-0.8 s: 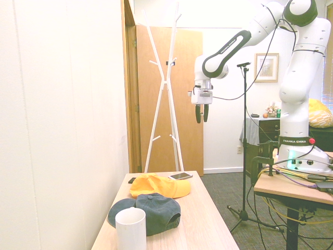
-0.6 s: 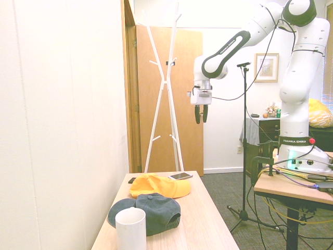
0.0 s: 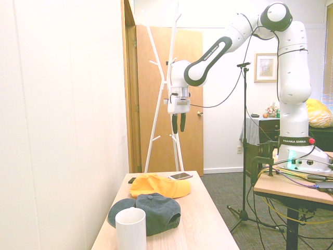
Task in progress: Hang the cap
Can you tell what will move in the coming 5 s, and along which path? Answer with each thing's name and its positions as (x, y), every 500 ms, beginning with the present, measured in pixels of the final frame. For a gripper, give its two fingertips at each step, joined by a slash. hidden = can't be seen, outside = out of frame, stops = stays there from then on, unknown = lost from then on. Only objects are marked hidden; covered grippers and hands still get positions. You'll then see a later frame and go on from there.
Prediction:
yellow baseball cap: (159, 187) (159, 187) (159, 187) (159, 187) (159, 187) (158, 187) (157, 186) (157, 177) (162, 153) (168, 128) (172, 107)
robot gripper: (175, 133)/(182, 132) (165, 150)/(172, 147) (158, 161)/(165, 156) (151, 172)/(158, 165) (147, 180)/(153, 172) (147, 180)/(151, 174) (146, 179)/(149, 175) (148, 168)/(150, 165) (157, 142)/(159, 139) (166, 115)/(168, 113) (172, 94)/(174, 92)

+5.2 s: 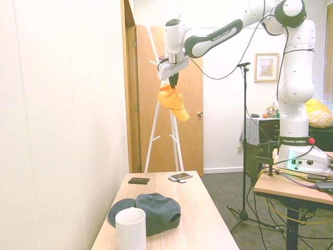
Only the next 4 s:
yellow baseball cap: (173, 102) (177, 82) (178, 68) (180, 68) (181, 68) (178, 72) (176, 77) stops
robot gripper: (173, 89)/(175, 86) (178, 69)/(180, 67) (180, 54)/(182, 52) (180, 54)/(183, 52) (181, 55)/(184, 53) (179, 61)/(182, 58) (177, 66)/(179, 64) (175, 70)/(179, 67) (171, 73)/(180, 69)

